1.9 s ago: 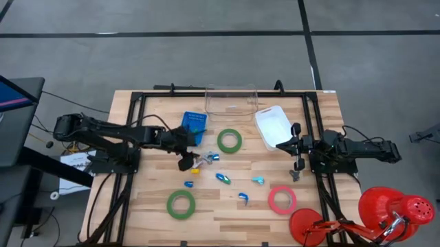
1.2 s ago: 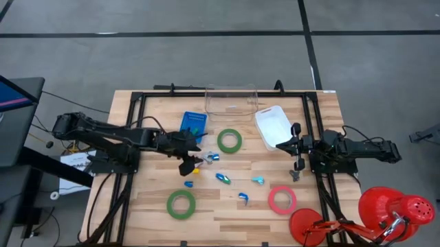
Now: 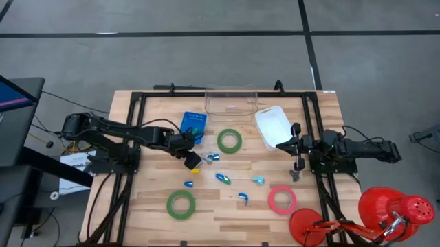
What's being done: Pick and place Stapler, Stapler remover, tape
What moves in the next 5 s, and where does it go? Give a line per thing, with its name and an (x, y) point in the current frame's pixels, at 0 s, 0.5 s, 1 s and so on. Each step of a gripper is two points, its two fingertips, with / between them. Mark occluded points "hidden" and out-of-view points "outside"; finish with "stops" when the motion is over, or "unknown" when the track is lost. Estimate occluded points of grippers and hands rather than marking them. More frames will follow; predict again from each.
lavender staple remover: (197, 163) (197, 163) (197, 163) (197, 163) (197, 163) (197, 163) (197, 163) (196, 163) (195, 163) (197, 161) (206, 155)
robot's left gripper: (190, 154)/(196, 160) (192, 157)/(197, 161) (192, 156)/(196, 159) (191, 156)/(197, 159) (190, 156)/(196, 159) (190, 156)/(196, 159) (191, 157)/(195, 159) (193, 158)/(194, 158) (194, 158)/(194, 158) (197, 157)/(197, 157) (202, 150)/(202, 150)

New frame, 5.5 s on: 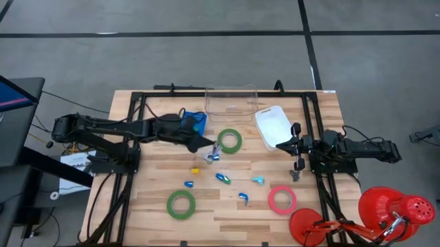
lavender staple remover: (216, 148) (219, 146) (219, 146) (220, 140) (221, 136) (221, 136) (223, 132) (230, 124) (240, 119) (249, 114) (258, 110)
robot's left gripper: (213, 143)/(213, 143) (215, 141)/(215, 141) (216, 141)/(216, 141) (216, 136)/(216, 136) (217, 131)/(217, 131) (217, 131)/(217, 131) (218, 125)/(218, 125) (227, 120)/(227, 120) (237, 113)/(237, 113) (247, 111)/(247, 111) (256, 104)/(256, 104)
robot's right gripper: (276, 146)/(276, 146) (276, 146)/(276, 145) (276, 146)/(276, 146) (276, 146)/(276, 146) (276, 146)/(276, 146) (276, 145)/(276, 145) (280, 141)/(280, 141) (288, 135)/(288, 135) (296, 130)/(296, 130) stops

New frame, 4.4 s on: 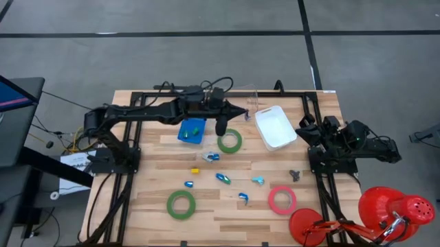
lavender staple remover: (247, 115) (256, 109) (263, 112) (270, 111) (272, 108) (273, 105) (273, 117) (272, 123) (272, 128) (273, 134) (273, 139)
robot's left gripper: (245, 111)/(245, 111) (254, 104)/(254, 104) (260, 109)/(260, 109) (270, 108)/(270, 108) (269, 105)/(269, 105) (270, 98)/(270, 98) (272, 113)/(272, 113) (272, 120)/(272, 120) (272, 119)/(273, 123) (267, 117)/(268, 123) (253, 118)/(253, 124)

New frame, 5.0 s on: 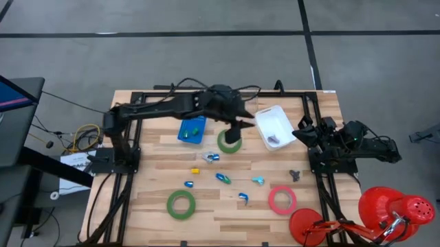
robot's left gripper: (253, 118)/(253, 124) (222, 127)/(222, 134) (217, 131)/(217, 140) (218, 125)/(218, 140) (227, 132)/(226, 147) (231, 139)/(229, 152) (232, 143)/(230, 156) (229, 143)/(228, 155) (229, 145)/(228, 154) (227, 147)/(226, 153) (227, 148)/(226, 152)

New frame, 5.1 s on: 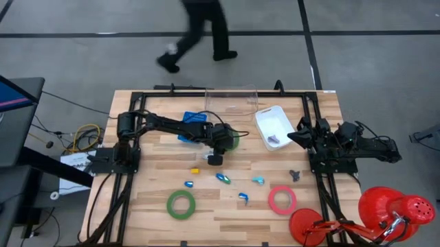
green tape roll: (228, 139) (234, 121) (230, 101) (225, 91) (225, 96) (225, 99) (229, 103) (235, 111) stops
robot's left gripper: (227, 148)/(227, 151) (234, 130)/(234, 134) (232, 108)/(232, 112) (228, 100)/(229, 103) (228, 105)/(229, 109) (228, 107)/(229, 110) (227, 104)/(229, 110) (228, 103)/(230, 113) (223, 111)/(225, 121) (215, 126)/(214, 138) (203, 145)/(201, 157)

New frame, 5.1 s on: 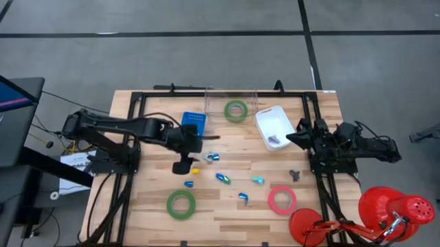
robot's left gripper: (200, 150)/(198, 161) (192, 162)/(189, 173) (195, 165)/(193, 175) (196, 166)/(194, 176) (195, 165)/(194, 175) (195, 165)/(194, 175) (193, 165)/(192, 175) (193, 165)/(191, 175) (197, 167)/(196, 176) (197, 168)/(196, 175) (196, 171)/(196, 174)

